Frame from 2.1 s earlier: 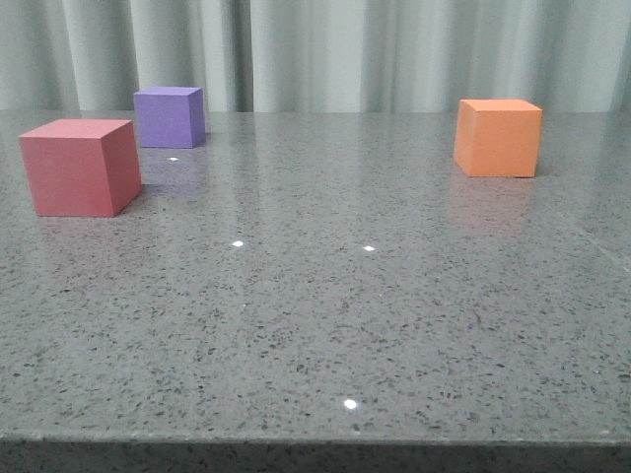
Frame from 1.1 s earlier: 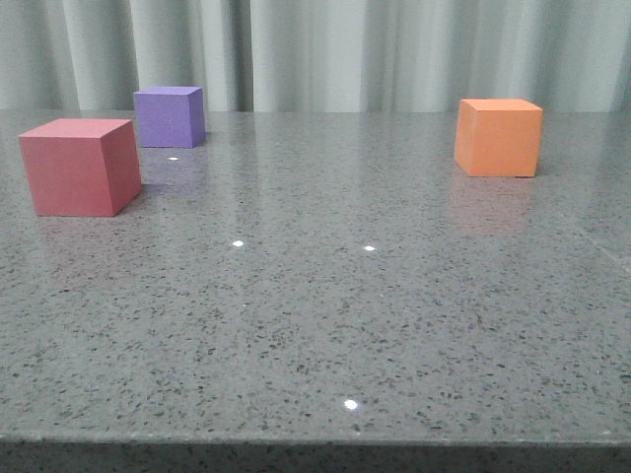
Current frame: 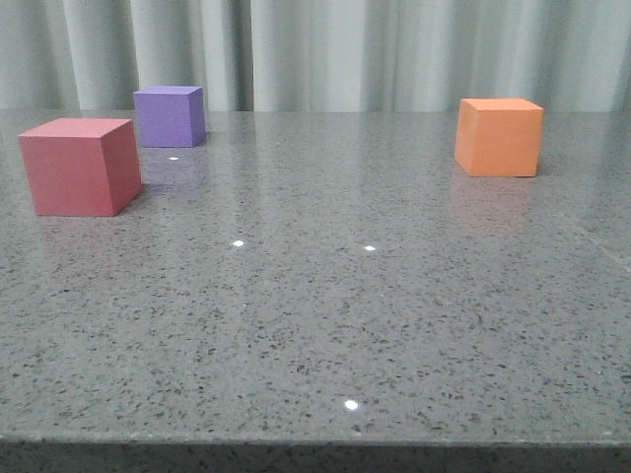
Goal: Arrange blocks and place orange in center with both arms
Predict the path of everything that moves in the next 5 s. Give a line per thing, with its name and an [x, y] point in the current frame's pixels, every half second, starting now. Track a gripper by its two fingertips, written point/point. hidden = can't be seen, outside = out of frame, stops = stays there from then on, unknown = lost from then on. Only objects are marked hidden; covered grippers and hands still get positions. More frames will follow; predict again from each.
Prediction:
orange block: [499, 137] [499, 137] [499, 137] [498, 134] [480, 121] [322, 90] [287, 125] [285, 136] stops
right gripper: outside outside [479, 71]/[568, 77] [467, 102]/[550, 104] [445, 118]/[523, 113] [287, 89]/[359, 87] [251, 126]/[321, 123] [246, 106]/[333, 104] outside outside outside

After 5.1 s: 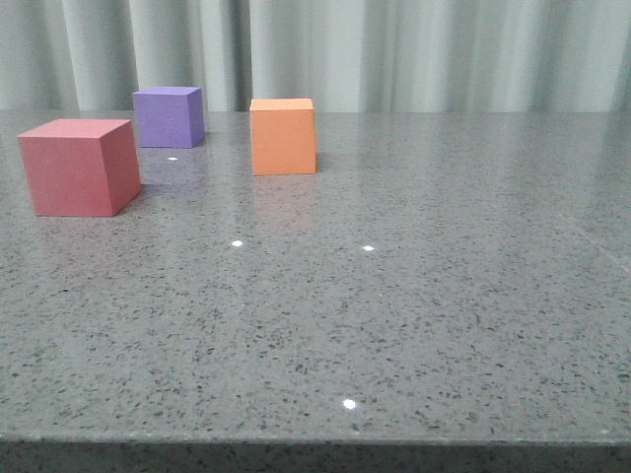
left gripper: outside outside outside outside outside outside outside outside outside [246, 44]/[341, 43] [244, 68]/[338, 67]

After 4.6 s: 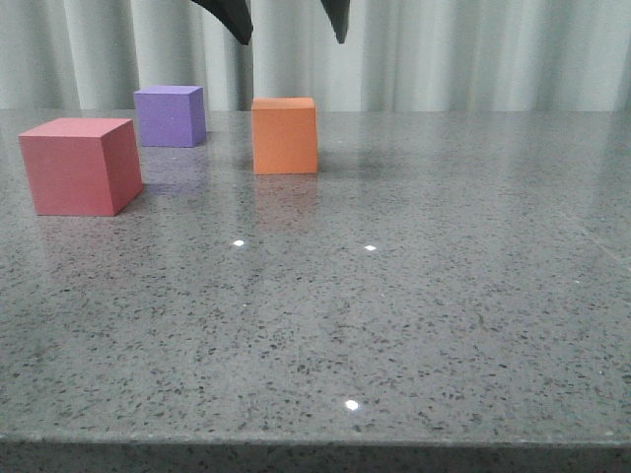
orange block: [284, 136] [284, 136] [284, 136] [283, 135] [270, 103] [206, 33] [140, 68] [135, 110] [135, 129] [133, 135] [133, 135]
left gripper: [246, 44]/[341, 43] [243, 73]/[337, 73] [242, 105]/[332, 107] [242, 134]/[325, 138] [236, 101]/[305, 107] [168, 27]/[242, 35] [101, 61]/[174, 71] [97, 102]/[168, 113] [91, 117]/[171, 131] outside outside

